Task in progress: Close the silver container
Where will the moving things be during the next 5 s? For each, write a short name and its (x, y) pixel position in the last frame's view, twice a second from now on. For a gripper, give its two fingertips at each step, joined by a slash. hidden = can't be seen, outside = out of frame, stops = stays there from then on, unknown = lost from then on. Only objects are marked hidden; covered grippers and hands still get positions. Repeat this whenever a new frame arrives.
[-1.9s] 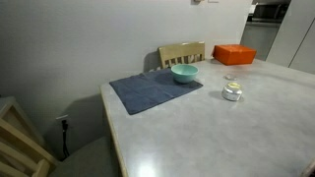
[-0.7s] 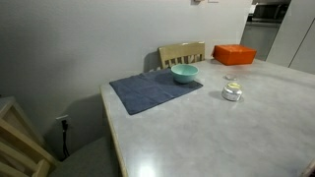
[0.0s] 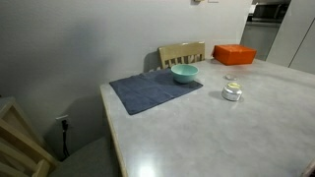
gripper: outside outside outside (271, 12)/(253, 10) (266, 27)/(248, 25) (270, 28)/(251, 27) (288, 36)/(272, 36) (311, 39)/(295, 42) (307, 45)/(292, 50) (306, 50)/(291, 55) (306, 56)/(291, 62)

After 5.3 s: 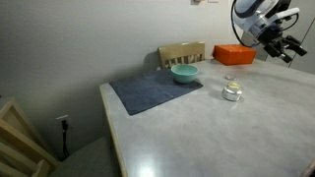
gripper: (304, 55)/(291, 61) (294, 57)/(284, 63) (263, 65)/(257, 70) (251, 71)/(247, 77) (249, 72)/(245, 78) (243, 70)/(238, 76) (242, 73)/(237, 78) (239, 75)/(233, 80) (237, 73)/(231, 78) (237, 76)/(232, 81) (237, 77)/(232, 82)

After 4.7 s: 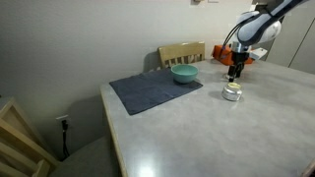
silver lid: (231, 77) (231, 77) (231, 77) (233, 76) (235, 76) (233, 70) (242, 68) (253, 68) (255, 68) (243, 72) (228, 70)
gripper: (237, 77)/(232, 82) (237, 77)/(232, 82) (235, 77)/(231, 81) (237, 76)/(234, 80) (239, 75)/(236, 81) (236, 69)/(233, 75) (246, 67)/(244, 72) (258, 66)/(257, 71) (259, 66)/(259, 71) (248, 70)/(246, 75) (229, 74)/(227, 81)

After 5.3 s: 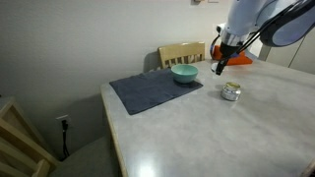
silver lid: (218, 69) (224, 70) (229, 69) (230, 73) (231, 80) (232, 84) (231, 86) (230, 86) (227, 87) stops
silver container: (231, 92) (231, 92) (231, 92) (231, 92) (231, 92) (231, 92) (230, 92) (229, 92) (226, 92) stops
gripper: (222, 66)/(218, 74) (228, 67)/(221, 74) (237, 68)/(228, 73) (237, 70)/(228, 75) (238, 78)/(230, 82) (239, 83)/(230, 88) (238, 84)/(230, 89) (236, 85)/(228, 90) (234, 85)/(226, 89) (231, 85)/(224, 91) (231, 85)/(224, 91)

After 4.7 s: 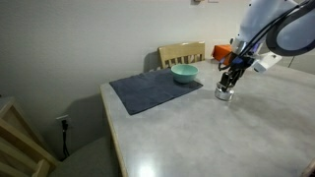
gripper: (231, 85)/(224, 91) (231, 85)/(224, 91) (231, 85)/(224, 91) (233, 83)/(223, 90) (228, 79)/(219, 86) (226, 73)/(215, 79) (228, 72)/(215, 76) (230, 72)/(216, 75) (232, 79)/(217, 82) (231, 84)/(216, 87) (228, 84)/(214, 87)

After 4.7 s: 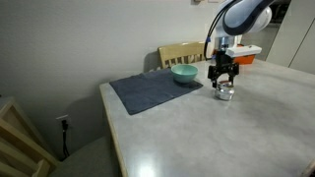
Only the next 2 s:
gripper: (230, 84)/(215, 88) (227, 83)/(213, 86) (224, 84)/(215, 87) (220, 86)/(218, 86) (222, 83)/(215, 85)

